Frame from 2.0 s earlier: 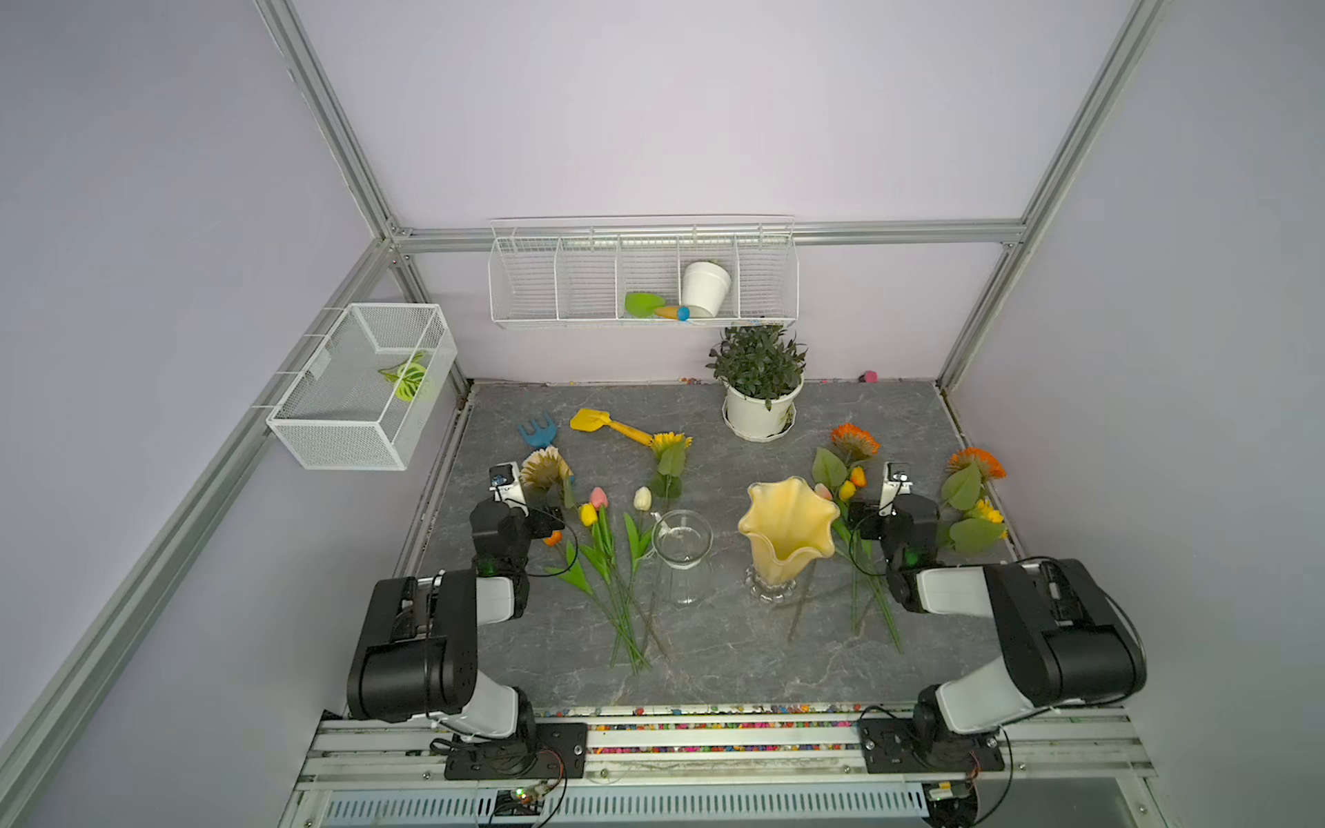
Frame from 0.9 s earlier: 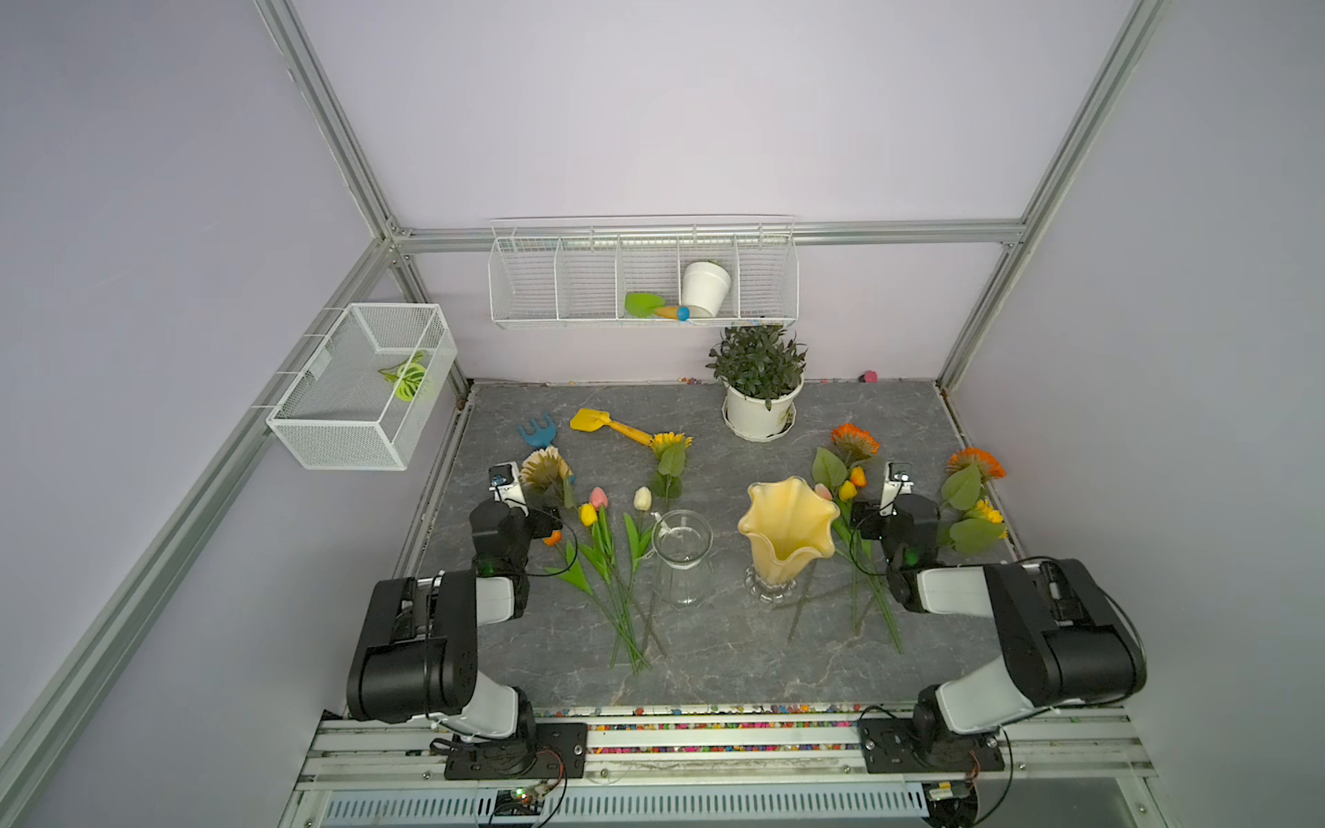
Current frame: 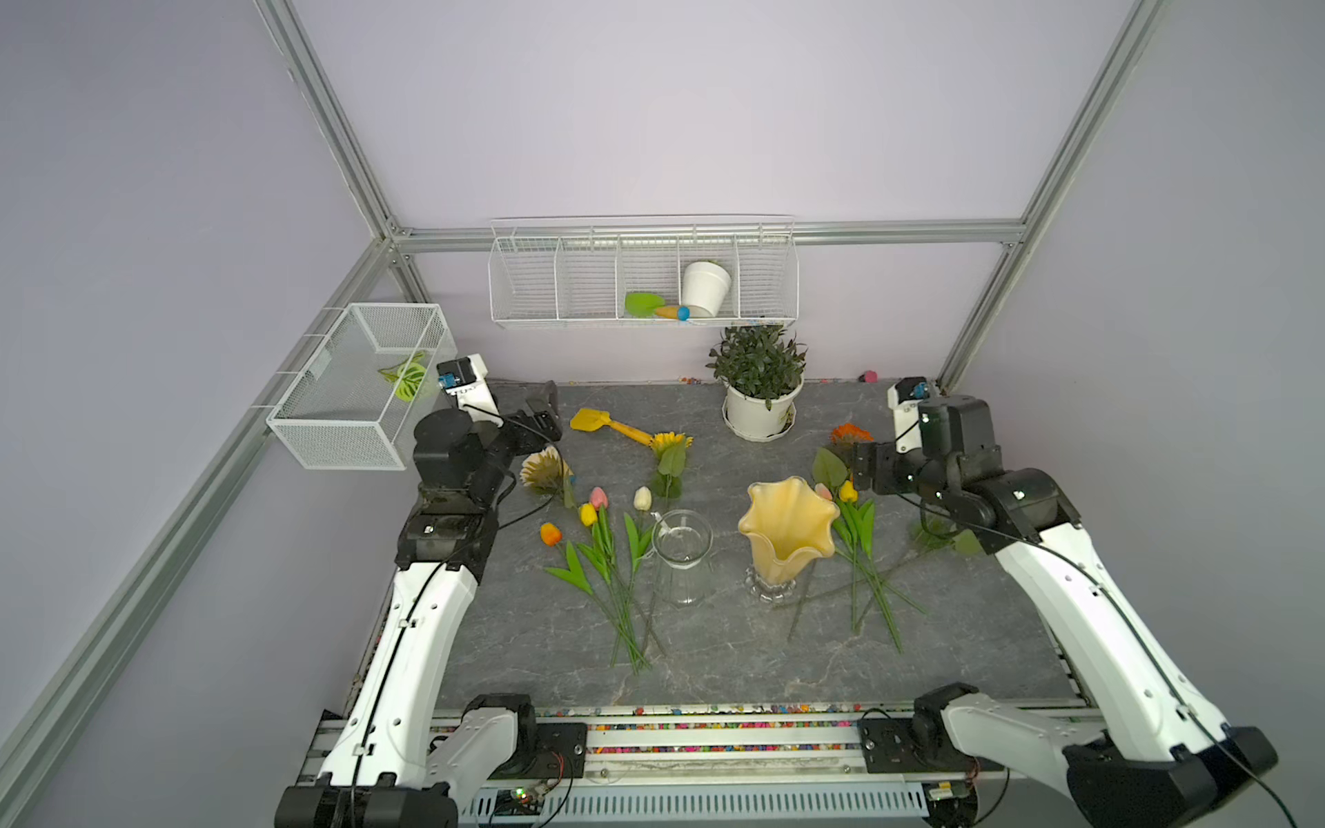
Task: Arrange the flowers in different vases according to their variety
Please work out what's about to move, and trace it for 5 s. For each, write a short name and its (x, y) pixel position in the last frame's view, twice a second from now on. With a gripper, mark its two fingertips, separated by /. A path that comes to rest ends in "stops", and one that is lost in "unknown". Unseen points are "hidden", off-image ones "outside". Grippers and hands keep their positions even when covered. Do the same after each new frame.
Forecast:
yellow fluted vase: (785, 536) (785, 536) (785, 536) (785, 536) (785, 536) (783, 534) (776, 517) (776, 491) stops
robot's left gripper: (495, 398)/(553, 387) (567, 441)/(617, 444) (583, 446)/(632, 452) (603, 454)/(650, 461) stops
robot's right gripper: (853, 453)/(911, 452) (823, 510)/(873, 508) (811, 504)/(858, 502) (800, 499)/(834, 497) (799, 495)/(815, 492) (797, 495)/(804, 494) (789, 477)/(796, 476) (795, 447)/(802, 447) (787, 445)/(809, 445) (779, 439)/(819, 437) (790, 426)/(836, 410)

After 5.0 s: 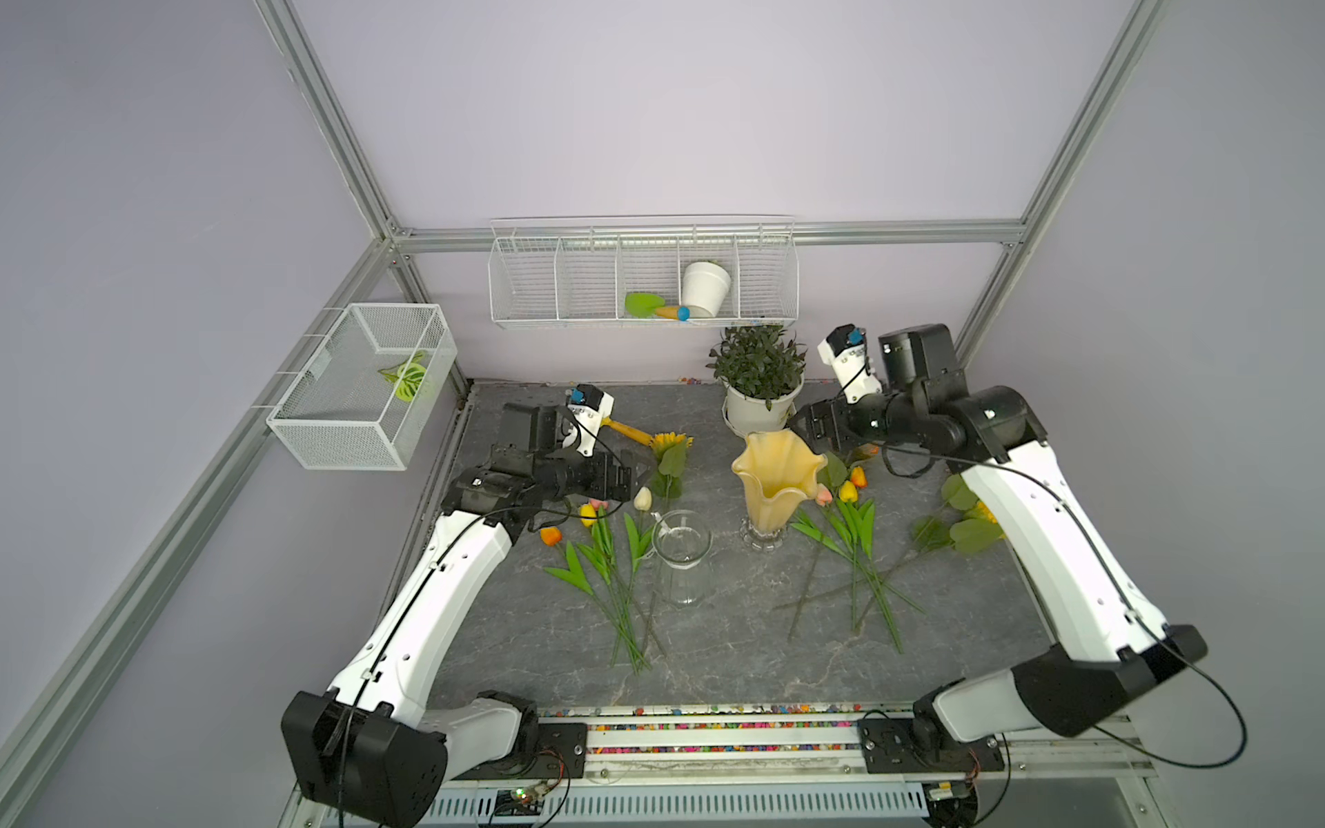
clear glass vase: (683, 555) (683, 555) (683, 555) (683, 555) (677, 555) (677, 550) (681, 541) (684, 536) (685, 536) (683, 534) (685, 521)
robot's left gripper: (608, 457)/(654, 467) (610, 500)/(654, 506) (607, 519)/(648, 520) (612, 532)/(650, 530) (630, 536)/(665, 536) (639, 539)/(667, 538) (654, 531)/(662, 530) (657, 525)/(662, 525) (656, 525)/(661, 525) (654, 523)/(659, 523) (661, 506)/(666, 506)
robot's right gripper: (795, 422)/(841, 408) (724, 523)/(756, 494) (693, 524)/(724, 508) (682, 528)/(707, 515) (685, 521)/(692, 518) (683, 516)/(688, 513) (683, 507)/(688, 505) (677, 504)/(694, 496) (669, 506)/(702, 487) (679, 483)/(714, 463) (739, 445)/(779, 423)

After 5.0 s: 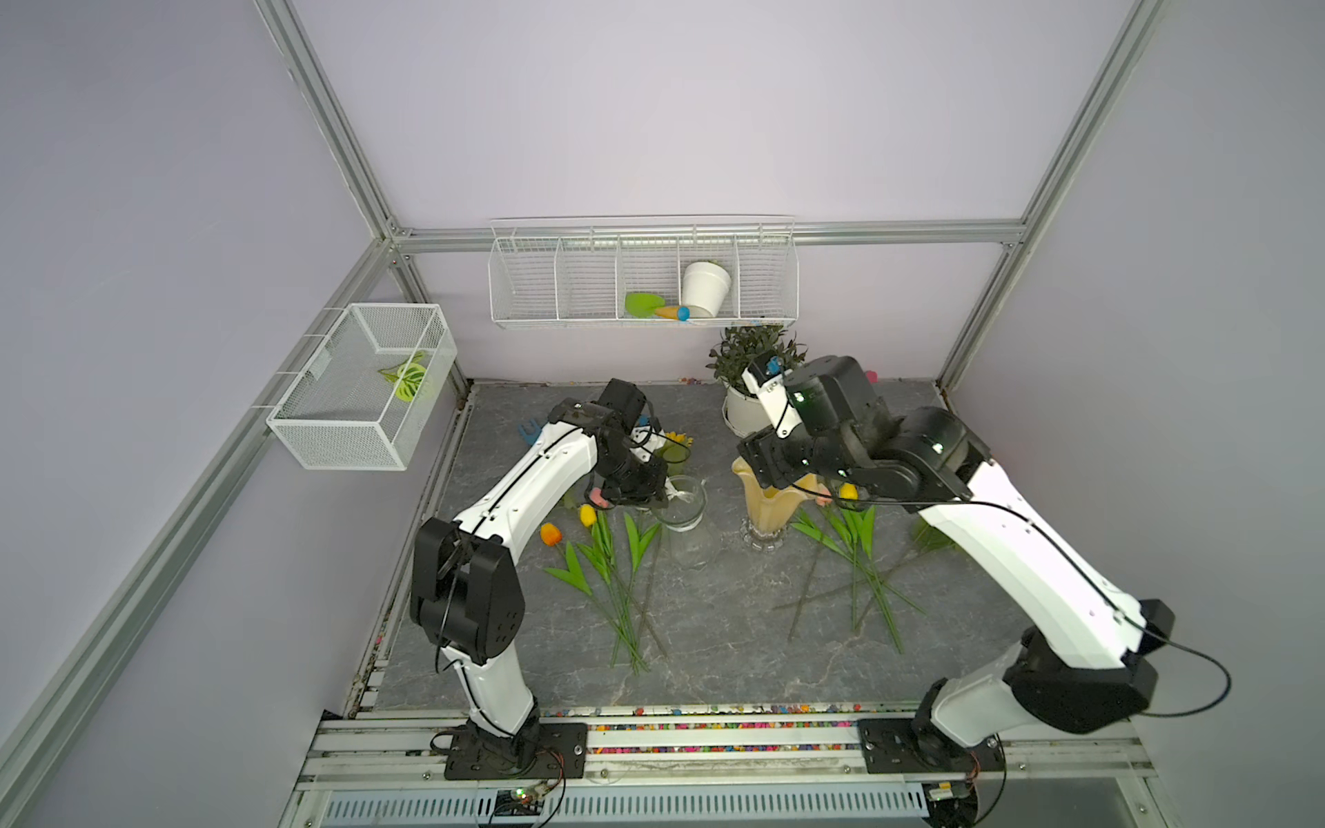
robot's left gripper: (662, 505)/(667, 505) (673, 492)/(678, 492) (673, 487)/(678, 487) (666, 485)/(680, 486) (657, 481)/(681, 483) (656, 462)/(686, 466) (635, 413)/(692, 423) (622, 450)/(676, 468) (618, 472)/(671, 484) stops
robot's right gripper: (744, 445)/(785, 423) (787, 448)/(830, 429) (794, 453)/(837, 434) (793, 453)/(837, 434) (793, 453)/(837, 434) (792, 453)/(836, 435) (835, 435)/(883, 431) (869, 511)/(895, 519) (823, 514)/(844, 521) (816, 520)/(835, 527) (819, 520)/(827, 523)

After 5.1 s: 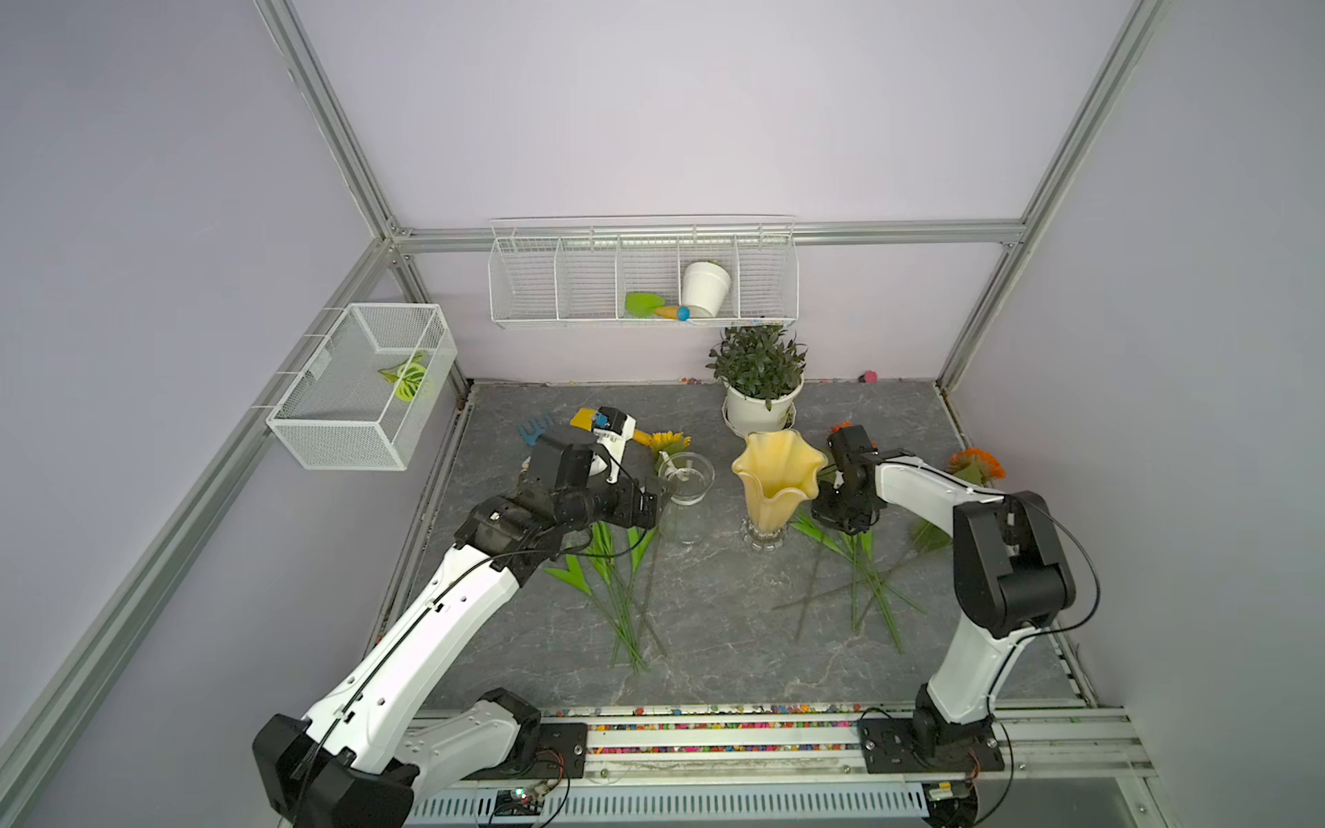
orange daisy: (834, 495) (847, 472) (922, 322) (889, 235) (815, 262) (823, 313) (829, 360) stops
robot's left gripper: (619, 475)/(672, 488) (618, 473)/(671, 488) (599, 462)/(654, 473) (579, 465)/(634, 468) (581, 463)/(633, 469) (583, 462)/(635, 468) (583, 489)/(635, 483) (556, 540)/(588, 513) (553, 523)/(570, 503) (549, 524)/(569, 501) (580, 616)/(603, 584)
robot's right gripper: (822, 519)/(825, 521) (837, 501)/(839, 502) (900, 401)/(902, 402) (869, 277)/(871, 278) (787, 359)/(789, 359) (776, 396)/(801, 394) (769, 430)/(795, 421) (765, 486)/(779, 477) (763, 503)/(769, 499) (762, 511)/(767, 508) (751, 516)/(757, 513)

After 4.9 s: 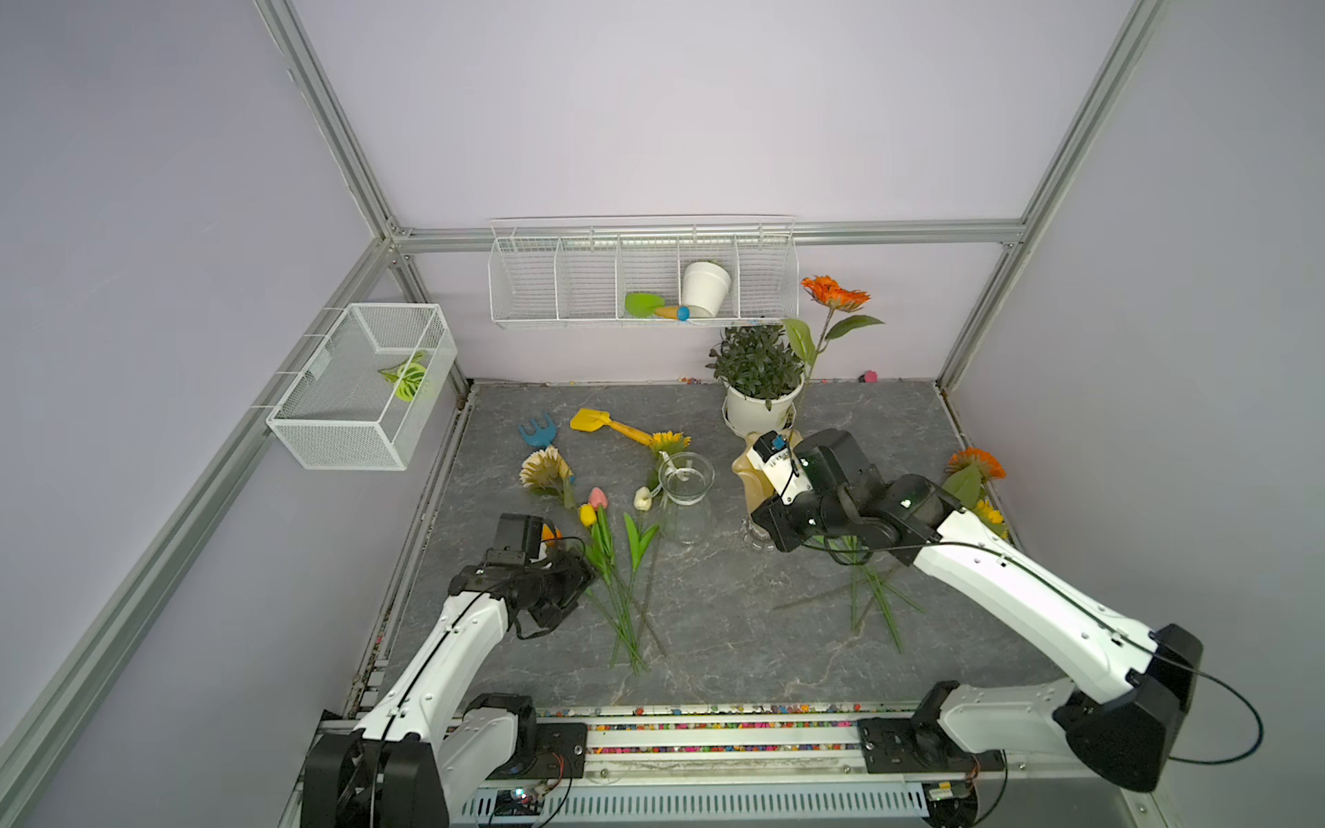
orange tulip: (584, 584) (584, 584) (584, 584) (585, 583) (588, 582) (588, 574) (551, 581) (564, 468) (613, 407) (657, 368) (676, 414)
robot's left gripper: (576, 604)/(600, 573) (580, 638)/(598, 606) (575, 635)/(592, 604) (589, 616)/(606, 590) (595, 604)/(606, 589) (609, 582)/(610, 580) (568, 611)/(571, 609) (586, 446)/(589, 445) (648, 347)/(651, 347) (669, 396)/(671, 397) (677, 437)/(702, 437)
robot's right gripper: (752, 515)/(758, 512) (750, 517)/(755, 514) (746, 523)/(751, 520) (742, 529)/(746, 526) (741, 530)/(743, 528) (737, 533)/(739, 531) (740, 529)/(743, 527) (768, 534)/(772, 532) (783, 543)/(787, 542) (804, 543)/(812, 542) (863, 550)/(883, 557)

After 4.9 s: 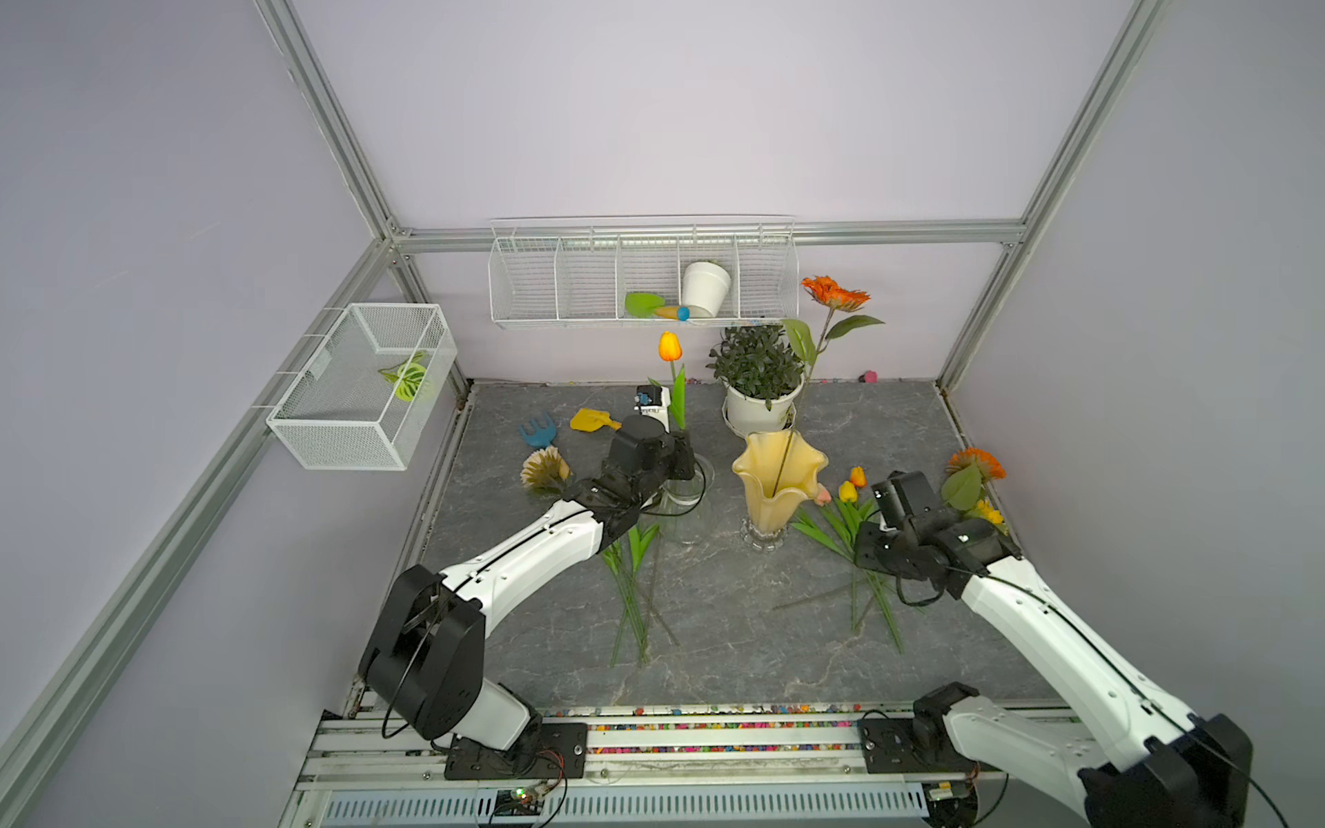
orange tulip: (675, 408) (678, 439) stops
yellow tulip: (865, 551) (865, 551) (867, 551) (874, 544) (905, 485) (894, 393) (753, 359) (717, 397) (681, 434) (667, 449) (667, 449)
robot's left gripper: (683, 434)/(690, 434) (673, 436)/(727, 440) (666, 428)/(723, 435) (656, 428)/(715, 438) (626, 449)/(685, 456) (589, 526)/(634, 504) (598, 557)/(637, 528) (600, 584)/(634, 550) (597, 587)/(631, 552) (592, 576)/(618, 547) (570, 535)/(590, 510)
robot's right gripper: (857, 546)/(877, 551) (863, 553)/(882, 560) (866, 559)/(881, 564) (868, 554)/(870, 554) (904, 506)/(906, 506) (880, 441)/(882, 440) (732, 385)/(734, 384) (673, 379)/(675, 378) (667, 435)/(684, 428) (687, 458)/(700, 450) (703, 499)/(711, 494)

